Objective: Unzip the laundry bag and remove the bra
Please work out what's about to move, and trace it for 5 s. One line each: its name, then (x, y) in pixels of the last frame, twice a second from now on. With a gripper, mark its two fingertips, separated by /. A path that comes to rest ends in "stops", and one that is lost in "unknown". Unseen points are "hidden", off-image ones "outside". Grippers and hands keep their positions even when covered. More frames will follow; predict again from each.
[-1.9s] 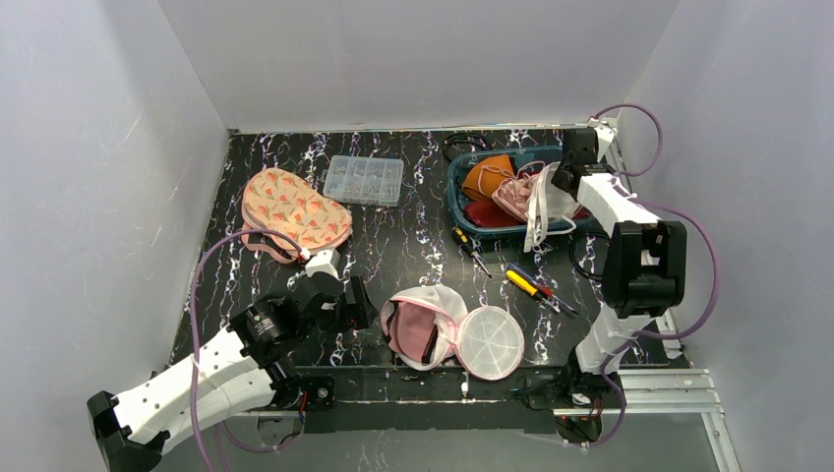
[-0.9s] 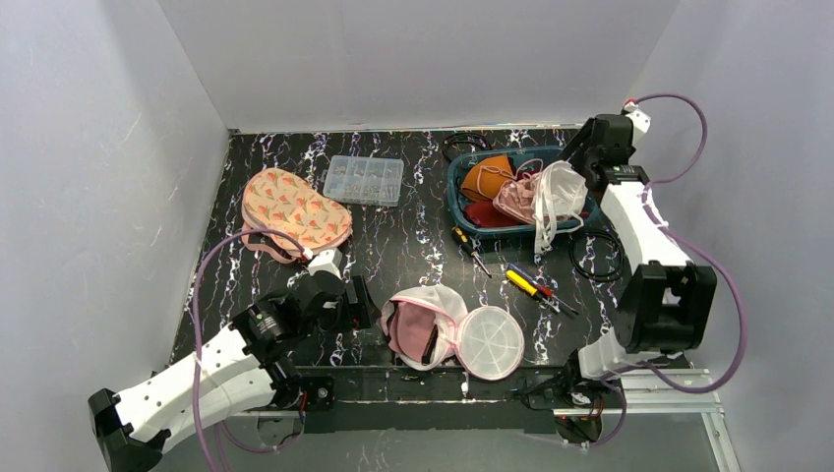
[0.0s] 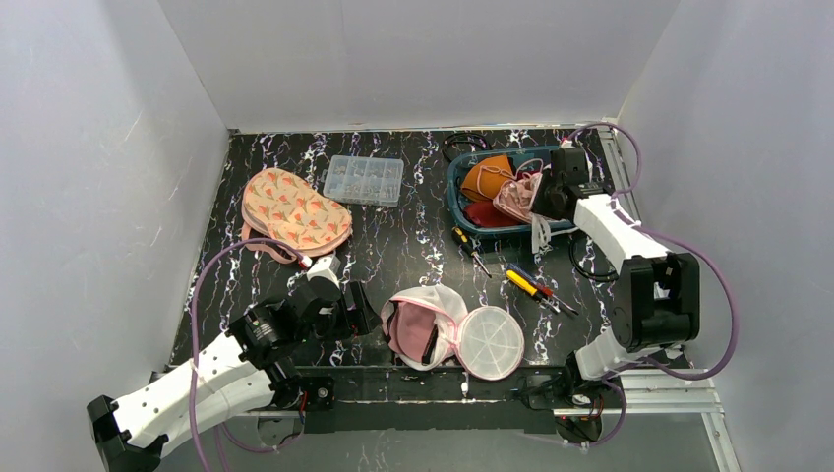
robot's left gripper: (350, 325)/(380, 319) (350, 326)/(380, 320) (349, 327)/(381, 321) (348, 322)/(380, 318) (342, 312)/(371, 311) (352, 320)/(380, 319) (369, 318)/(396, 317) (385, 313)/(391, 314) (368, 315)/(384, 314) (371, 315)/(401, 315) (387, 328)/(413, 329)
robot's right gripper: (534, 209)/(540, 211) (536, 174)/(536, 174) (515, 178)/(535, 187) (534, 143)/(569, 158) (422, 286)/(444, 273) (427, 323)/(450, 312) (432, 319)/(454, 310) (435, 322)/(457, 315) (441, 309)/(469, 301) (440, 299)/(468, 291) (436, 305)/(465, 295)

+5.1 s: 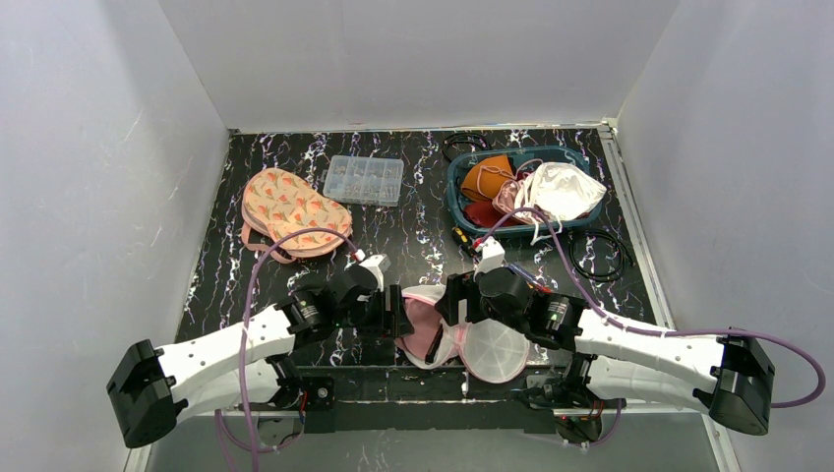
pink bra with black straps: (420, 330) (419, 328) (415, 321) (408, 311) (407, 308) (409, 310) (419, 287) (451, 226) (483, 165) (495, 161) (491, 186)
robot's left gripper: (391, 328)/(413, 329) (400, 330)/(406, 330) (398, 321)/(400, 321) (384, 313)/(386, 313) (383, 302)/(385, 304) (388, 305)/(389, 307) (385, 297)/(387, 300) (326, 273)/(357, 288) (318, 299)/(350, 301) (325, 305)/(356, 305) (331, 308)/(362, 308)
robot's right gripper: (436, 304)/(464, 295) (435, 310)/(463, 300) (435, 306)/(462, 294) (434, 297)/(465, 282) (424, 297)/(443, 278) (414, 304)/(427, 281) (412, 299)/(413, 298) (451, 209)/(451, 209) (503, 154)/(503, 154) (504, 166)/(504, 166) (503, 190)/(519, 201)

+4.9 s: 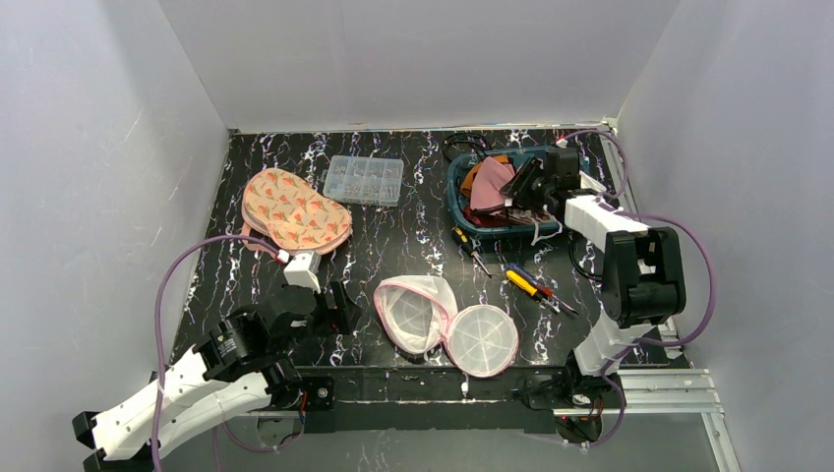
white mesh laundry bag with pink trim: (446, 326) (446, 326) (446, 326) (446, 326) (446, 326) (445, 325) (445, 324) (434, 320) (421, 316) stops
robot's left gripper: (331, 308)/(362, 308) (332, 309)/(363, 308) (332, 310)/(363, 310) (331, 312)/(362, 312) (336, 290)/(373, 307) (355, 271)/(384, 296) (384, 281)/(391, 289) (378, 281)/(380, 281) (376, 298)/(379, 298) (376, 300)/(379, 301) (351, 314)/(374, 315)
robot's right gripper: (503, 189)/(515, 198) (505, 154)/(526, 163) (488, 184)/(493, 185) (497, 191)/(514, 197) (462, 218)/(485, 215) (476, 301)/(493, 296) (478, 309)/(494, 305) (490, 307)/(512, 310) (482, 312)/(503, 318) (467, 316)/(471, 317) (473, 304)/(473, 304)

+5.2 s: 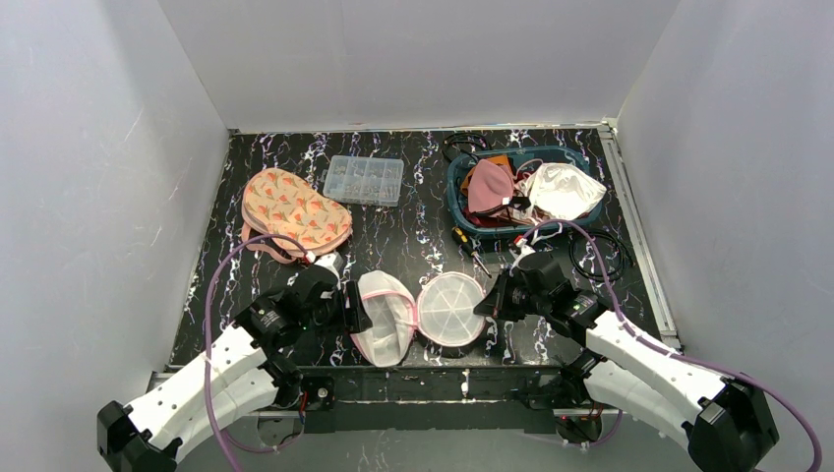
white mesh laundry bag with pink trim: (418, 314) (417, 308) (422, 291) (438, 279) (438, 285) (434, 285) (432, 286) (431, 286) (443, 273) (457, 272) (451, 273)
robot's left gripper: (347, 325)/(370, 322) (351, 330)/(362, 328) (357, 310)/(359, 309) (357, 306)/(370, 304) (354, 308)/(377, 304) (354, 316)/(368, 315) (352, 310)/(363, 309) (357, 300)/(360, 300) (370, 268)/(373, 268) (388, 307)/(390, 307) (398, 290)/(400, 290)
robot's right gripper: (476, 310)/(476, 310) (473, 300)/(473, 300) (484, 277)/(484, 277) (506, 263)/(506, 263) (500, 269)/(500, 269) (495, 268)/(495, 268) (493, 269)/(493, 269) (490, 272)/(490, 272) (519, 216)/(519, 216) (521, 235)/(521, 235) (518, 228)/(518, 228)

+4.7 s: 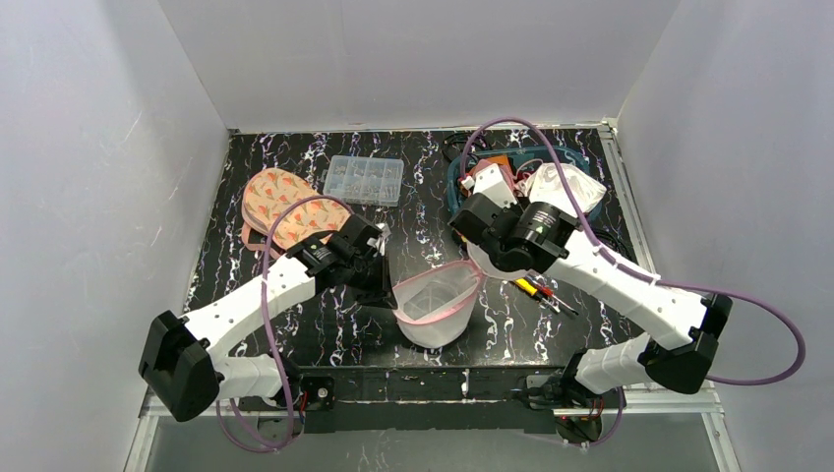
white mesh laundry bag with pink trim: (456, 282) (448, 269) (441, 272) (433, 274) (435, 284) (441, 287) (442, 287) (441, 287) (439, 286) (439, 291) (437, 294)
robot's left gripper: (394, 306)/(396, 306) (399, 293)/(401, 293) (396, 296)/(398, 296) (399, 294)/(401, 294) (397, 300)/(399, 300) (394, 301)/(396, 301) (391, 304)/(393, 303) (391, 304)/(393, 304) (389, 306)/(392, 306) (364, 322)/(385, 316) (359, 321)/(376, 320)
robot's right gripper: (519, 236)/(519, 236) (511, 231)/(511, 231) (496, 239)/(496, 239) (471, 249)/(475, 247) (461, 279)/(481, 271) (491, 296)/(517, 301) (490, 286)/(510, 300) (495, 275)/(508, 286) (498, 281)/(498, 281) (500, 292)/(500, 292) (495, 292)/(495, 292)

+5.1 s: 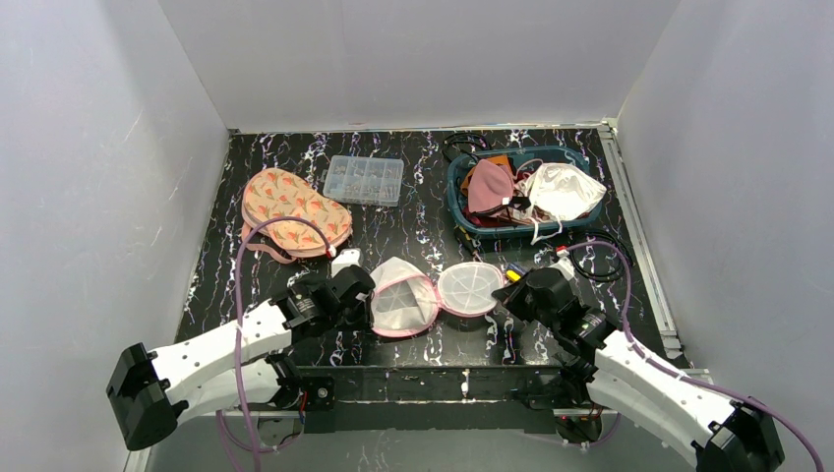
white mesh laundry bag with pink trim: (437, 295) (440, 287) (444, 278) (444, 272) (439, 270) (436, 272) (428, 279) (427, 290) (424, 296) stops
robot's left gripper: (360, 318)/(371, 317) (368, 314)/(370, 314) (394, 288)/(396, 288) (399, 285)/(401, 284) (403, 268)/(405, 267) (405, 304)/(406, 303) (407, 301)/(408, 300) (402, 304)/(404, 304) (392, 311)/(395, 310) (371, 318)/(384, 314) (371, 326)/(387, 319)
robot's right gripper: (495, 293)/(495, 293) (496, 289)/(496, 289) (518, 229)/(518, 229) (490, 239)/(490, 239) (488, 218)/(488, 218) (473, 241)/(473, 241) (448, 266)/(448, 266) (422, 289)/(436, 273) (438, 271)/(461, 258) (425, 292)/(439, 284) (429, 290)/(452, 282)

